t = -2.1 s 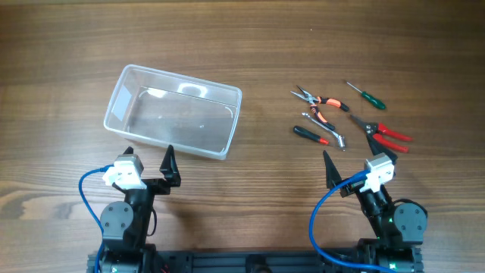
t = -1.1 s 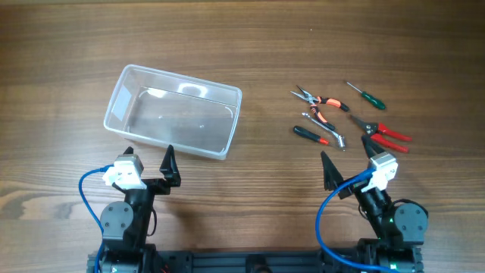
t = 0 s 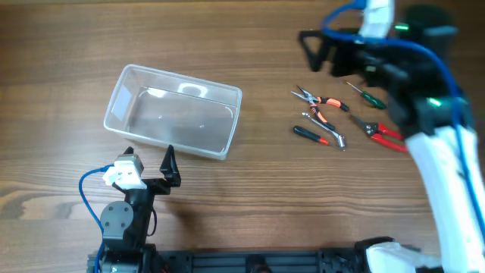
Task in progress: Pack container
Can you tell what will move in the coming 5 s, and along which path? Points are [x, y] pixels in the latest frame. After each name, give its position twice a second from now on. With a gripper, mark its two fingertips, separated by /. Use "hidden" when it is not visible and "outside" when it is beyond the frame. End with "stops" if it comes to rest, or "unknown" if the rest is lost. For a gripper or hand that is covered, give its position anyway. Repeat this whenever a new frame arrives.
clear plastic container: [174, 111] [174, 111] [174, 112] [184, 112] [201, 110] [217, 109] stops
robot's right gripper: [291, 39]/[326, 38] [232, 95]/[261, 95] [226, 120]/[249, 119] [247, 120]/[264, 119] [269, 101]/[287, 98] [274, 72]/[313, 65] [362, 68]/[401, 60] [363, 85]/[397, 74] [358, 98]/[384, 85] [362, 101]/[383, 91] [365, 104]/[373, 101]

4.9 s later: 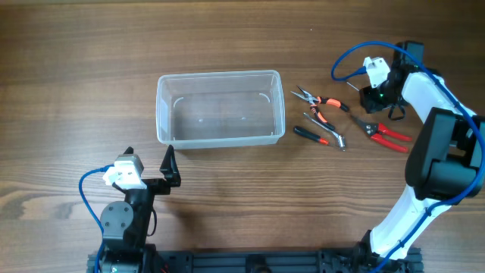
green screwdriver: [368, 96] [368, 98] hidden hidden [243, 109] stops
red-handled snips: [382, 133] [382, 133] hidden [382, 133] [382, 133] [382, 133] [382, 133] [382, 133] [385, 134] [386, 118] [355, 59]
robot's right gripper: [363, 103]/[376, 99] [367, 104]/[370, 104] [307, 58]/[310, 57] [250, 107]/[252, 103] [249, 119]/[260, 94] [331, 57]/[375, 37] [367, 123]/[396, 120] [377, 150]/[405, 137] [380, 154]/[392, 148] [385, 140]/[387, 139] [311, 58]/[314, 57]

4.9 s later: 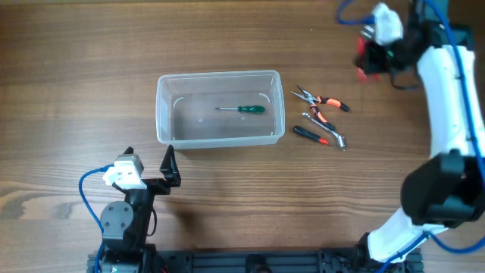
green screwdriver: [243, 109] [243, 109] [243, 108] [242, 109] [242, 110] [242, 110] [242, 110] [242, 110] [246, 111] [252, 115] [252, 116]
red-handled snips: [367, 53] [309, 82] [252, 111] [217, 128] stops
orange and black needle-nose pliers: [320, 105] [320, 105] [320, 105] [320, 105] [320, 105] [320, 99] [288, 94] [235, 93] [205, 100] [210, 111] [211, 112]
robot's right gripper: [348, 59]/[351, 59] [238, 106]/[239, 103] [238, 116]/[241, 106] [322, 57]/[349, 41] [331, 109]/[348, 103] [335, 110]/[342, 107] [339, 92]/[341, 91] [247, 81]/[248, 79] [228, 102]/[229, 100] [234, 114]/[242, 97] [342, 47]/[370, 34]

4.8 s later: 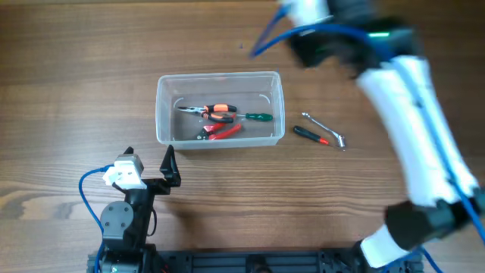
silver socket wrench: [327, 130] [327, 130] [327, 127] [327, 119] [328, 112] [282, 105] [249, 110] [245, 122] [243, 127] stops
black and red screwdriver: [314, 137] [314, 137] [313, 138] [309, 141] [305, 144] stops
robot's right gripper: [283, 50]/[309, 26] [323, 111]/[345, 103] [317, 130]/[331, 122] [319, 129]/[328, 125] [326, 125]/[326, 125] [266, 77]/[266, 76] [239, 115]/[239, 115] [236, 128]/[244, 115] [299, 64]/[330, 61] [297, 134]/[321, 144] [296, 136]/[309, 142]

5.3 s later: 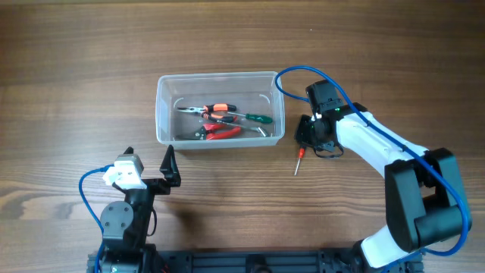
black and red screwdriver: [303, 146] [308, 105] [250, 102] [246, 110] [239, 111] stops
robot's right gripper: [303, 139]/[308, 141] [302, 89]/[307, 89] [241, 103]/[242, 99] [236, 109]/[245, 79] [331, 17]/outside [387, 61]/[430, 71] [370, 58]/[406, 72] [399, 42]/[450, 45] [362, 137]/[409, 127] [333, 159]/[372, 147] [334, 159]/[372, 147]

